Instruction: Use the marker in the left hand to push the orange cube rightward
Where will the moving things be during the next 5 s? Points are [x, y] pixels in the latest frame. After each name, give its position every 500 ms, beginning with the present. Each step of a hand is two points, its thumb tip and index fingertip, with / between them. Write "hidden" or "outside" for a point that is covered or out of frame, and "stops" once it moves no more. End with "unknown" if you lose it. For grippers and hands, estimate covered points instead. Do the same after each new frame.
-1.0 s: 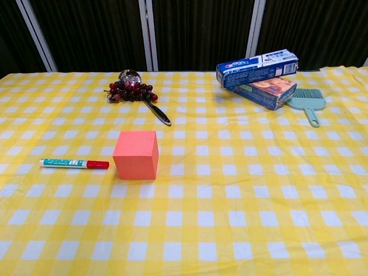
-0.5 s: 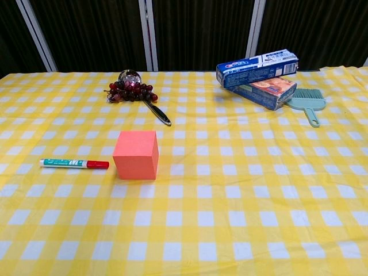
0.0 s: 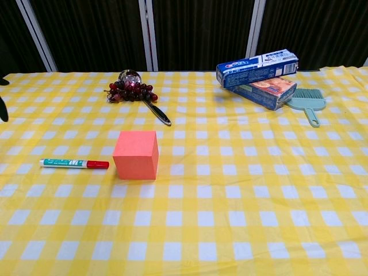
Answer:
green and white marker with red cap: [75, 164] [75, 164] [75, 164] [75, 163] [79, 158] [91, 157] [112, 160] [136, 156] [159, 156] [170, 156] [192, 160]
orange cube: [136, 155] [136, 155] [136, 155] [136, 155] [136, 155] [141, 156] [162, 158] [187, 159] [212, 162] [224, 163] [247, 167]
left robot hand: [0, 138]/[6, 120] [50, 157]/[55, 142] [59, 168]/[64, 155] [65, 168]/[68, 158] [68, 163]/[71, 153] [79, 162]/[83, 152] [101, 164]/[103, 154] [125, 160]/[128, 151] [145, 159]/[148, 150] [157, 159]/[159, 149] [178, 163]/[181, 152]

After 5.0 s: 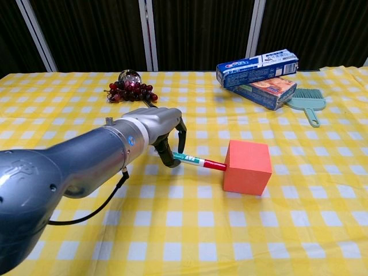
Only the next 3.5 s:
green and white marker with red cap: [192, 160] [216, 160] [241, 167] [260, 172] [269, 175] [252, 168] [174, 142] [93, 145]
orange cube: [247, 167] [271, 171] [300, 179] [321, 184] [331, 188] stops
left robot hand: [178, 163]/[181, 152] [201, 163]/[204, 152] [225, 170]/[228, 159] [243, 174]/[246, 162] [251, 178]/[254, 166] [235, 171]/[239, 159] [159, 144]/[162, 134] [78, 148]/[82, 137]

